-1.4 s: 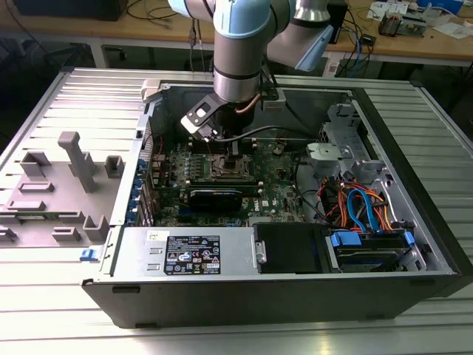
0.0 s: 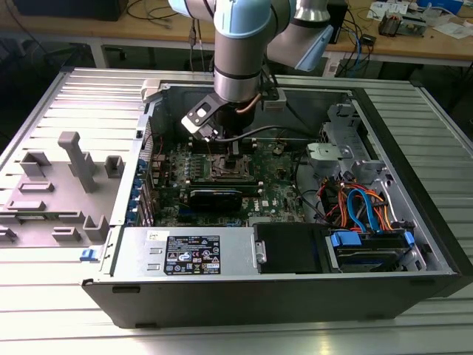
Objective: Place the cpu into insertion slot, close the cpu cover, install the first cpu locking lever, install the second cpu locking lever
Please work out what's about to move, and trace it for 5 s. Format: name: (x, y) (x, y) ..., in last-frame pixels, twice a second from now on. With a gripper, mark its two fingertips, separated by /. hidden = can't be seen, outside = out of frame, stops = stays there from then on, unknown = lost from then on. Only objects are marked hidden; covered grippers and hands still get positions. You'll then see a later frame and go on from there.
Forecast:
gripper: (230, 165)/(230, 165) (230, 163)/(230, 163) (230, 161)/(230, 161) (230, 159)/(230, 159) (230, 156)/(230, 156) (231, 153)/(230, 153) (231, 150)/(231, 150) stops

